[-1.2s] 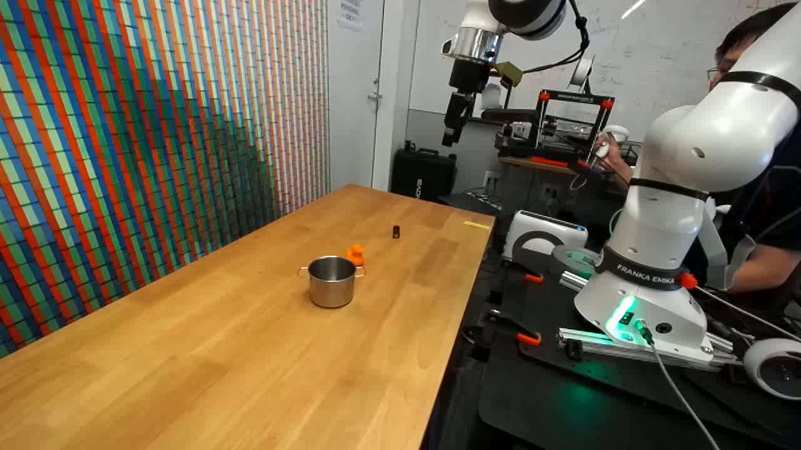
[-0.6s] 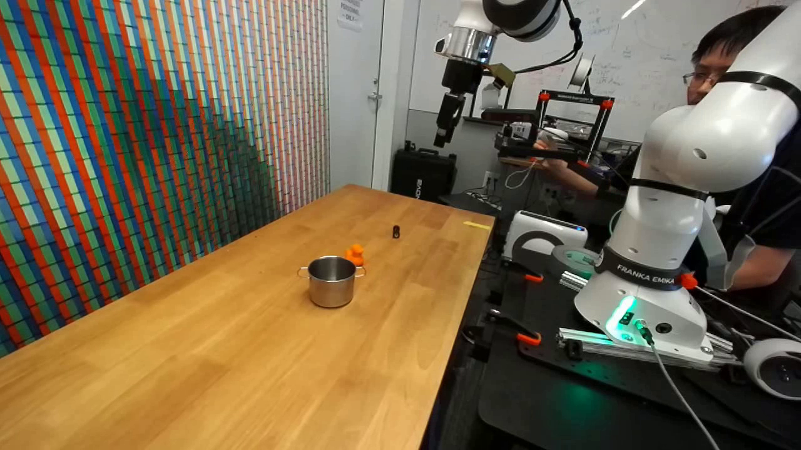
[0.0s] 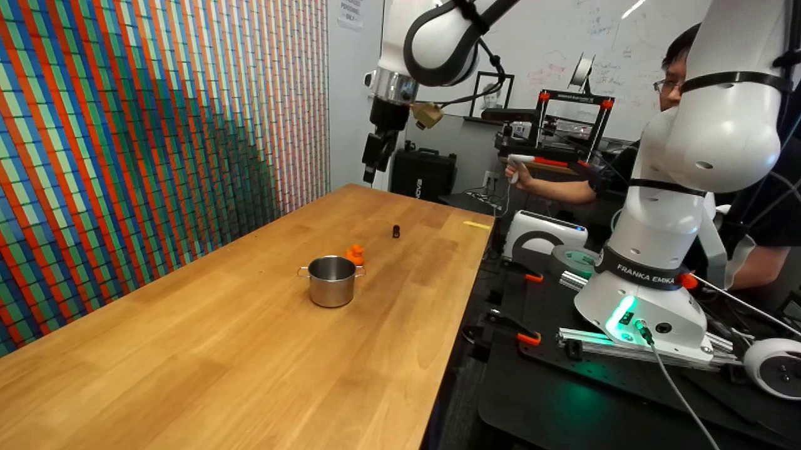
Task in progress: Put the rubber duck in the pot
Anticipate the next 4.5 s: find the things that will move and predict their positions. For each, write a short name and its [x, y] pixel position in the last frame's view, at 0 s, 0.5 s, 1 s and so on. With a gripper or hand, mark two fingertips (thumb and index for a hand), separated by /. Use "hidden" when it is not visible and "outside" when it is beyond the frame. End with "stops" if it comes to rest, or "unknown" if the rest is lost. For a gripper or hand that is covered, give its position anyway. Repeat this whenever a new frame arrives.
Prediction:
orange rubber duck: [355, 256] [355, 256] [355, 256] [355, 256] [355, 256] [346, 242] [337, 225] [341, 235] [336, 264] [333, 288]
human hand: [518, 164]/[507, 171] [510, 179]/[499, 187] [503, 189]/[493, 198] [506, 181]/[496, 190] [509, 174]/[498, 182] [516, 168]/[504, 176] [523, 166]/[511, 175] [525, 171]/[512, 180] [526, 155]/[514, 160] [527, 143]/[516, 144]
gripper: [381, 171]/[369, 182] [376, 207]/[363, 220] [377, 236]/[364, 252] [359, 245]/[345, 261] [358, 257]/[351, 265] [347, 245]/[340, 251] [339, 232]/[329, 235] [346, 238]/[336, 241] [363, 267]/[348, 271] [353, 230]/[331, 235]

